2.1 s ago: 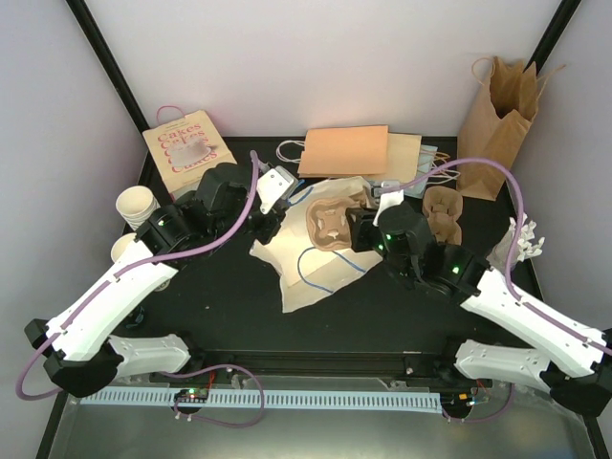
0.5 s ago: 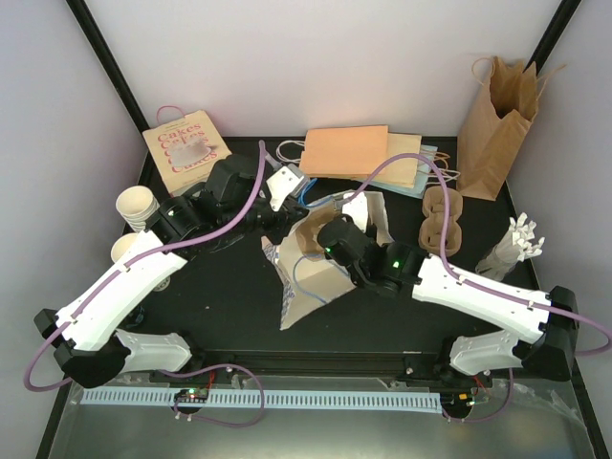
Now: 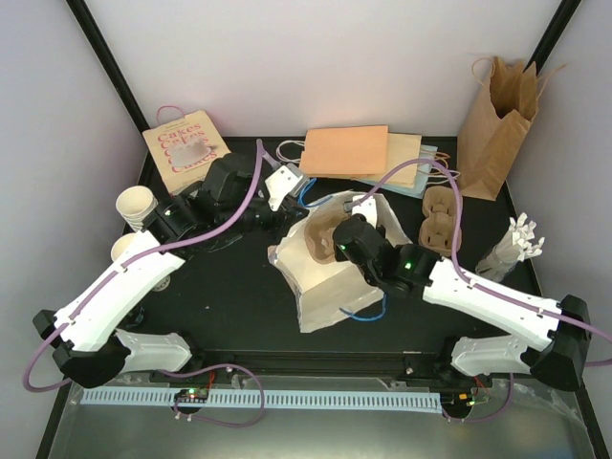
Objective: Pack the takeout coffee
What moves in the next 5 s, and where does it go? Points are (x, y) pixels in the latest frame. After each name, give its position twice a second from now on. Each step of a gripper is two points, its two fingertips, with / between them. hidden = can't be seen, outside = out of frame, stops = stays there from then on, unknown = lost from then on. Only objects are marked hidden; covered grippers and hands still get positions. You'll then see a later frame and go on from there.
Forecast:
checkered paper bag with blue handles: (333, 260) (334, 263) (340, 264) (344, 263) (344, 260) (341, 251) (339, 248) (342, 248) (346, 249) (336, 249) (331, 247)
brown pulp cup carrier: (337, 236) (333, 255) (330, 258) (330, 262) (331, 266) (326, 263) (326, 266) (331, 268) (335, 266) (333, 267) (335, 271)
robot's right gripper: (343, 224)/(351, 223) (331, 248)/(340, 244) (323, 250)/(332, 246) (326, 255)/(334, 251) (325, 271)/(334, 266) (322, 269)/(331, 261) (315, 277)/(340, 254) (316, 265)/(343, 241) (324, 262)/(352, 236) (322, 230)/(357, 205) (329, 222)/(365, 198)

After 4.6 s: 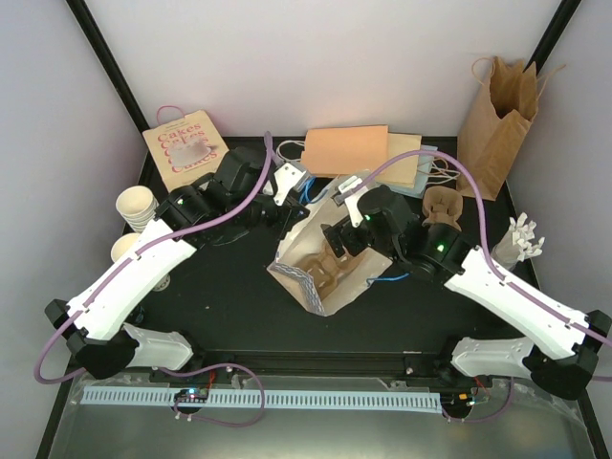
checkered paper bag with blue handles: (333, 249) (331, 246) (324, 242) (325, 241) (325, 243) (317, 251) (314, 245) (310, 237) (314, 234) (311, 248) (309, 257)
brown pulp cup carrier: (332, 267) (336, 273) (323, 261) (328, 263) (326, 262) (301, 254) (300, 247) (297, 234) (300, 232) (301, 242) (301, 250)
robot's left gripper: (307, 213)/(307, 213) (301, 212)/(301, 212) (291, 200)/(291, 200) (293, 201)/(293, 201) (294, 204)/(294, 204) (294, 205)/(294, 205) (292, 201)/(292, 201) (292, 199)/(292, 199) (298, 209)/(298, 209) (298, 220)/(298, 220) (295, 240)/(295, 241)
robot's right gripper: (323, 226)/(359, 201) (331, 227)/(367, 203) (337, 258)/(368, 233) (329, 257)/(356, 230) (338, 187)/(380, 170) (378, 166)/(425, 158) (362, 223)/(402, 205) (345, 255)/(381, 238) (347, 282)/(378, 263) (332, 307)/(357, 281) (329, 322)/(352, 294)

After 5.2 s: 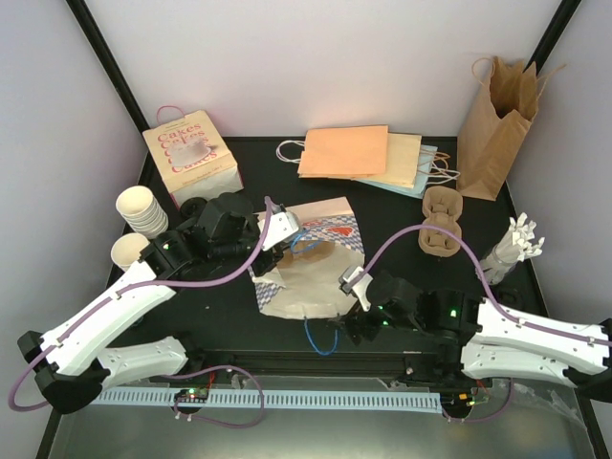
checkered paper bag with blue handles: (309, 259) (306, 258) (305, 262) (304, 266) (303, 270) (303, 274) (303, 275) (305, 274) stops
brown pulp cup carrier: (301, 252) (300, 251) (301, 252) (302, 253) (303, 255) (304, 257) (306, 259) (308, 259) stops
robot's left gripper: (294, 242)/(295, 243) (293, 240)/(293, 240) (295, 234)/(295, 234) (295, 234)/(295, 234) (295, 234)/(295, 234) (296, 233)/(296, 233) (297, 233)/(297, 233) (297, 232)/(297, 232) stops
robot's right gripper: (330, 322)/(352, 294) (331, 294)/(354, 271) (313, 291)/(330, 268) (303, 284)/(318, 266) (303, 281)/(317, 263) (301, 281)/(313, 263) (301, 279)/(312, 262) (306, 269)/(306, 268) (301, 272)/(301, 272) (297, 284)/(297, 284) (308, 276)/(308, 276)

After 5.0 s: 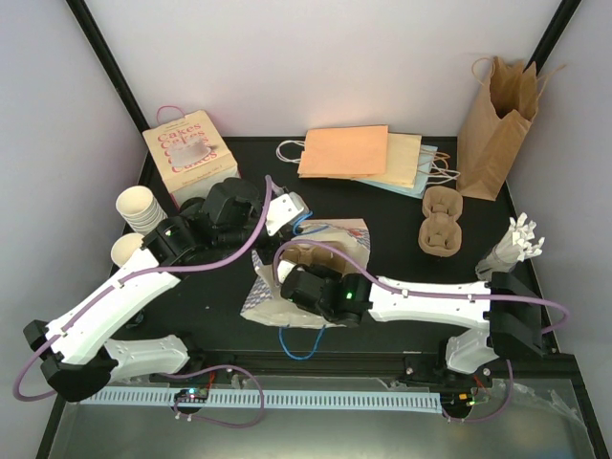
checkered paper bag with blue handles: (309, 273) (307, 275) (311, 278) (311, 280) (314, 282) (319, 283) (320, 284) (320, 289) (319, 297) (319, 295) (318, 290)
brown pulp cup carrier: (313, 259) (315, 262) (314, 263) (311, 262) (313, 266) (320, 268) (323, 269) (323, 275) stops
robot's left gripper: (301, 230)/(301, 230) (298, 231)/(298, 231) (298, 237)/(298, 237) (299, 239)/(299, 239) (302, 238)/(302, 238) (303, 237)/(303, 237) (304, 237)/(304, 237) (304, 241)/(304, 241) (305, 251)/(305, 251) (306, 255)/(306, 255) (302, 252)/(302, 252)
robot's right gripper: (308, 276)/(308, 276) (308, 275)/(308, 275) (312, 269)/(312, 269) (313, 268)/(313, 268) (319, 267)/(319, 267) (323, 273)/(323, 273) (322, 277)/(322, 277) (314, 294)/(314, 294) (313, 303)/(313, 303) (320, 286)/(320, 286) (312, 279)/(312, 279)

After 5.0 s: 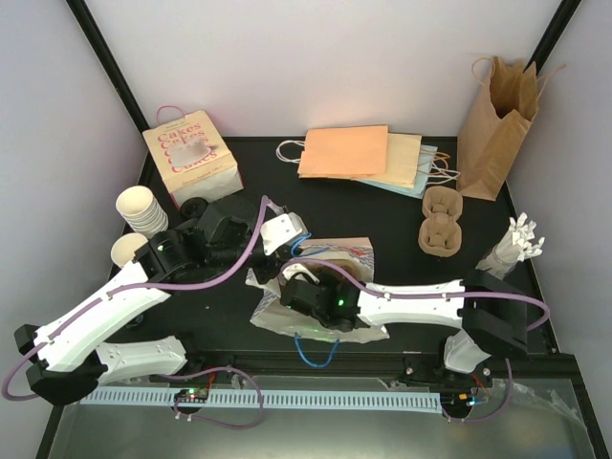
checkered paper bag with blue handles: (318, 290) (318, 275) (318, 260) (319, 238) (310, 228) (308, 217) (303, 209) (299, 205) stops
brown pulp cup carrier: (320, 277) (317, 271) (315, 264) (316, 256) (315, 243) hidden hidden hidden hidden hidden hidden
robot's left gripper: (301, 251)/(301, 251) (296, 241)/(296, 241) (302, 217)/(302, 217) (295, 195)/(295, 195) (287, 186)/(287, 186) (278, 177)/(278, 177) (269, 171)/(269, 171) (260, 167)/(275, 167) (228, 162)/(258, 167) (172, 207)/(210, 202) (174, 239)/(210, 229)
robot's right gripper: (312, 278)/(312, 278) (311, 272)/(311, 272) (315, 260)/(315, 260) (315, 244)/(315, 244) (357, 199)/(358, 199) (399, 204)/(399, 204) (397, 230)/(397, 230) (391, 236)/(391, 236) (386, 238)/(390, 237) (375, 248)/(387, 245) (362, 261)/(397, 254)

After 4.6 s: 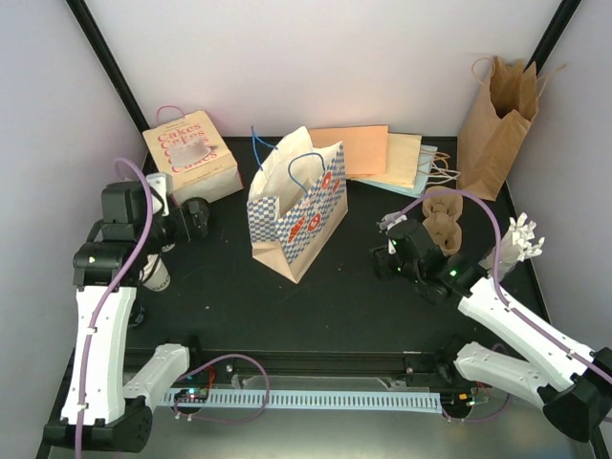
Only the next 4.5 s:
black paper coffee cup: hidden (142, 208) (142, 208) (142, 208) (142, 208) (141, 208) (138, 200) (124, 181) (136, 169) (197, 221)
robot's left gripper: (168, 217)/(207, 211) (175, 242)/(211, 231) (145, 213)/(183, 202) (137, 178)/(159, 172) (146, 194)/(157, 191) (148, 195)/(150, 195) (144, 194)/(144, 194) (123, 167)/(124, 167) (131, 157)/(131, 157) (190, 216)/(190, 216)
robot's right gripper: (369, 254)/(391, 248) (361, 260)/(397, 254) (364, 258)/(399, 254) (365, 259)/(398, 253) (363, 261)/(396, 254) (362, 261)/(395, 254) (360, 262)/(393, 255) (360, 263)/(393, 255) (360, 263)/(393, 255) (365, 257)/(400, 251)

